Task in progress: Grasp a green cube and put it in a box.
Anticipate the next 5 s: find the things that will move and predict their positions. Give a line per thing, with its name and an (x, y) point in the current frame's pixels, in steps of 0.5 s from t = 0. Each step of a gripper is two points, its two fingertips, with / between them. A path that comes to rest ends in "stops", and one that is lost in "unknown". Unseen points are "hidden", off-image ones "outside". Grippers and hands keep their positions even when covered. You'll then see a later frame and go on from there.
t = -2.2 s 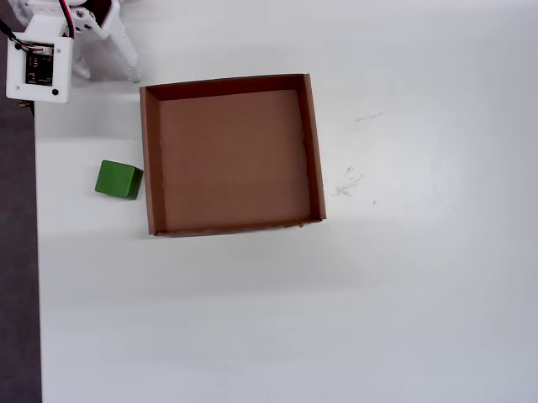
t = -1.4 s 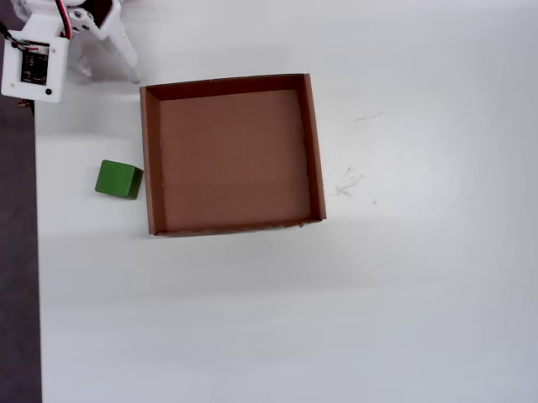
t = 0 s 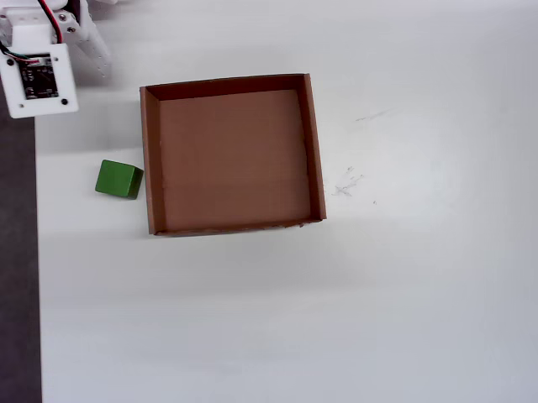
green cube: (119, 180) (119, 180) (119, 180) (119, 180) (119, 180) (119, 180) (120, 180) (120, 185) (119, 192) (117, 184) (106, 146)
white robot gripper: (61, 81)/(108, 77) (65, 127)/(99, 98) (72, 158)/(99, 116) (80, 177)/(103, 134) (88, 196)/(107, 151) (100, 205)/(117, 160) (112, 207)/(128, 163) (114, 205)/(130, 167) (113, 208)/(129, 175) (109, 200)/(126, 166) (96, 163)/(116, 128)

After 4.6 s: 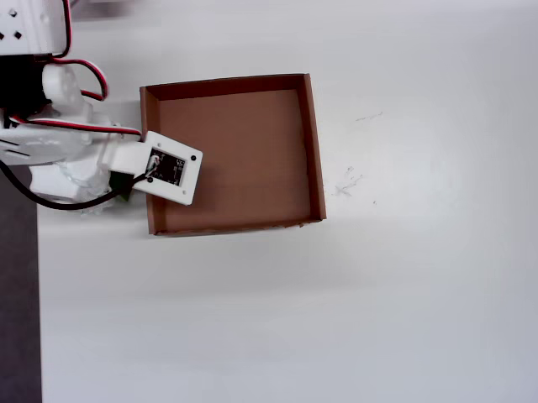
green cube: (115, 180) (103, 138) (131, 139) (173, 133) (181, 149) (185, 141) (189, 132) (191, 126) stops
white robot gripper: (108, 196)/(124, 162) (93, 154)/(114, 120) (119, 155)/(144, 123) (161, 149)/(186, 117) (169, 165)/(193, 133) (174, 156)/(197, 125) (179, 146)/(201, 117) (180, 143)/(204, 111) (169, 143)/(199, 104) (84, 81)/(133, 67) (67, 72)/(116, 78)

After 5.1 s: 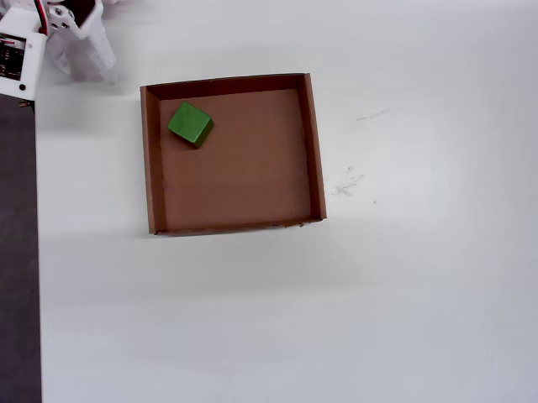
white robot gripper: (68, 74)/(115, 83) (81, 79)/(122, 88) (86, 81)/(124, 90) stops

